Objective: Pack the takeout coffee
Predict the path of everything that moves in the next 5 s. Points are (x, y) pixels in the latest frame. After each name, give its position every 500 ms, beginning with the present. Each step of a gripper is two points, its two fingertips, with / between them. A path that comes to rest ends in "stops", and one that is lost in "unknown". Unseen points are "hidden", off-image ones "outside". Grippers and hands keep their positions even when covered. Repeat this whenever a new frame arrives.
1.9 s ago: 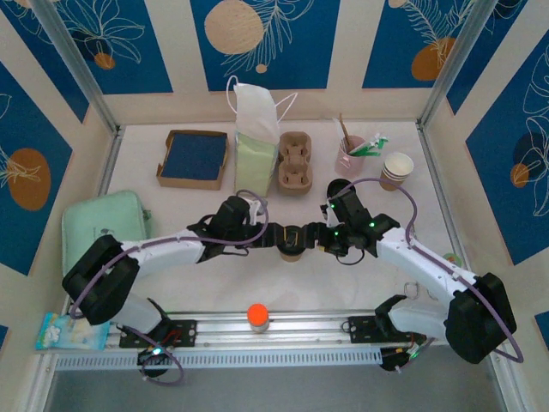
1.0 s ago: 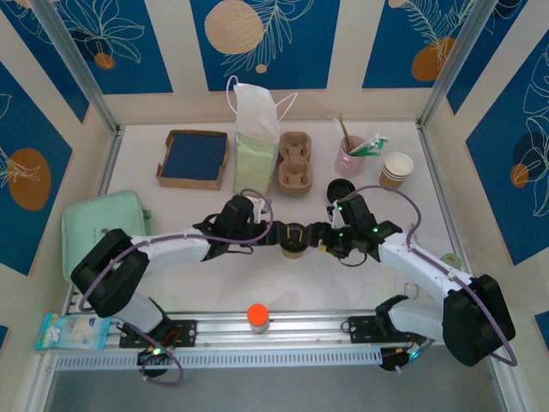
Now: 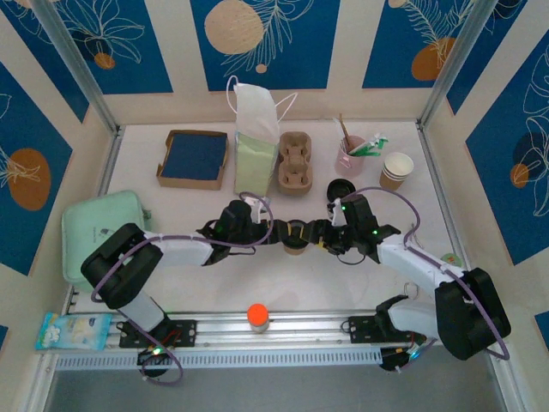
paper cup with black lid: (295, 237) (295, 236) (299, 237) (303, 237) (301, 238) (301, 237) (301, 236) (301, 236) (302, 236) (313, 232) (341, 223)
robot's left gripper: (280, 232)/(290, 231) (279, 232)/(289, 230) (283, 236)/(294, 235) (276, 241)/(292, 240) (272, 233)/(290, 233) (251, 241)/(269, 239) (246, 242)/(264, 239) stops
robot's right gripper: (304, 237)/(316, 243) (305, 235)/(316, 240) (312, 229)/(323, 234) (314, 228)/(331, 233) (303, 225)/(324, 226) (291, 232)/(315, 227) (290, 235)/(316, 228) (290, 233)/(317, 224) (292, 232)/(317, 225) (294, 232)/(316, 226) (327, 218)/(348, 218)

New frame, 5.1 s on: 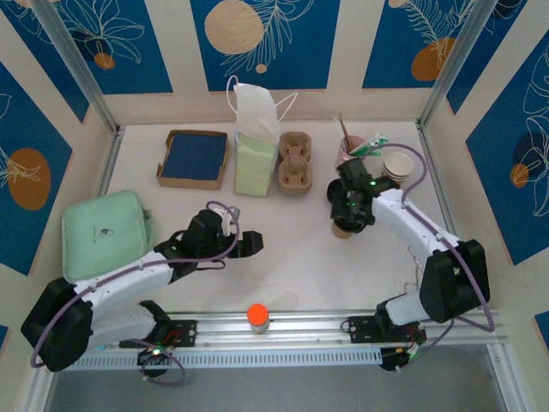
paper cup with black lid: (347, 221) (390, 215) (393, 214) (393, 214) (393, 214) (393, 214) (393, 214) hidden hidden hidden hidden
robot's left gripper: (244, 243)/(262, 240) (241, 243)/(259, 241) (238, 243)/(256, 240) (235, 243)/(254, 241) (233, 245)/(252, 242) (230, 249)/(248, 247) (228, 252)/(246, 250) stops
robot's right gripper: (340, 214)/(361, 217) (386, 206)/(406, 214) (387, 204)/(411, 214) (382, 192)/(411, 202) (339, 188)/(366, 193) (315, 189)/(334, 193) (308, 179)/(321, 183) (307, 176)/(317, 179) stops

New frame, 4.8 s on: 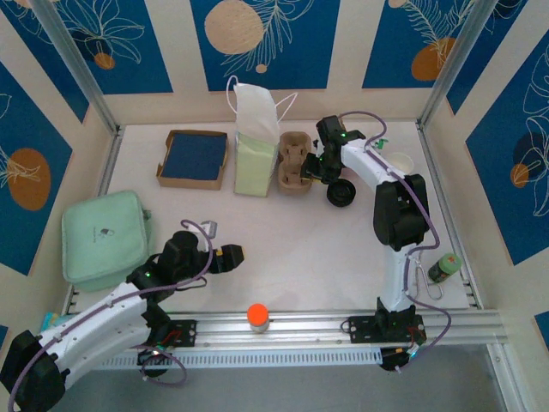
robot's right gripper: (305, 178)/(314, 180) (306, 179)/(313, 180) (307, 179)/(313, 180) (307, 180)/(313, 181) (307, 180)/(312, 181) (307, 179)/(312, 181) (308, 179)/(311, 180) (309, 179)/(310, 179) (312, 176)/(312, 176) (315, 181)/(315, 181) (317, 179)/(317, 179)

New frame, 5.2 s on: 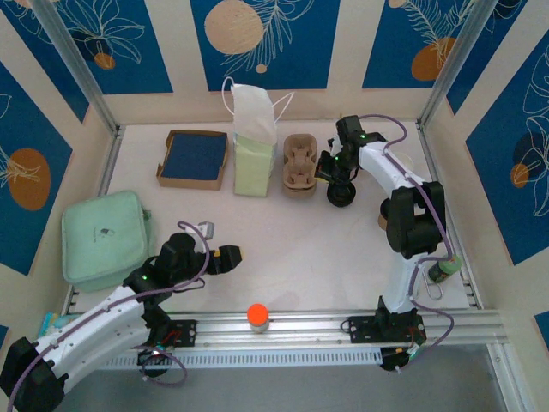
robot's right gripper: (318, 178)/(318, 178) (317, 179)/(318, 180) (316, 181)/(318, 182) (316, 182)/(317, 183) (318, 183)/(318, 183) (317, 182)/(318, 182) (317, 179)/(321, 182) (294, 188)/(304, 189) (283, 180)/(293, 177) (285, 182)/(293, 179) (290, 181)/(300, 177)

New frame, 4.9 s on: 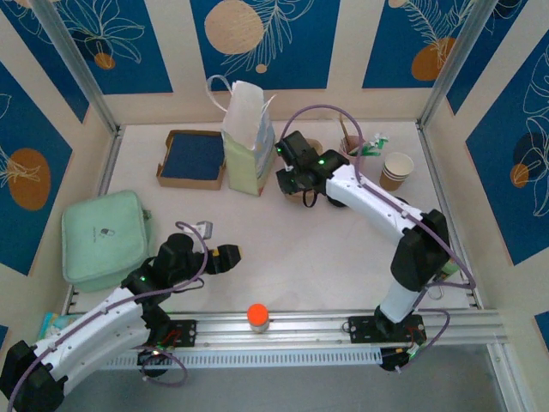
robot's right gripper: (288, 181)/(297, 178) (293, 189)/(304, 185) (288, 192)/(299, 189) (288, 192)/(297, 189) (290, 191)/(295, 189) (287, 191)/(294, 188) (288, 190)/(293, 188) stops

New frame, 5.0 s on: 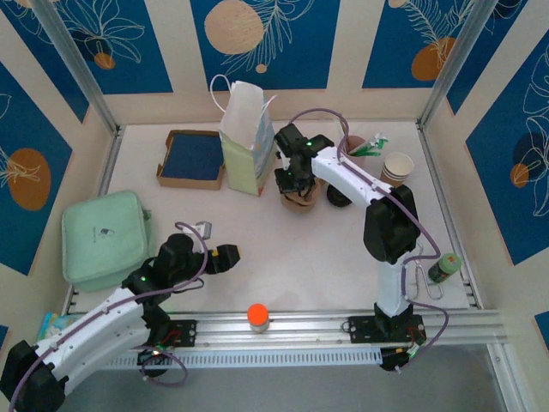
brown pulp cup carrier: (305, 179) (305, 182) (304, 185) (303, 189) (300, 192) (299, 195) stops
robot's left gripper: (222, 252)/(239, 249) (222, 252)/(239, 249) (221, 251)/(238, 248) (234, 239)/(249, 237) (257, 221)/(269, 220) (266, 214)/(275, 213) (267, 211)/(275, 210) (268, 207)/(275, 206) stops
robot's right gripper: (287, 190)/(289, 190) (286, 190)/(288, 190) (286, 191)/(287, 191) (283, 194)/(284, 194) (281, 198)/(282, 198) stops

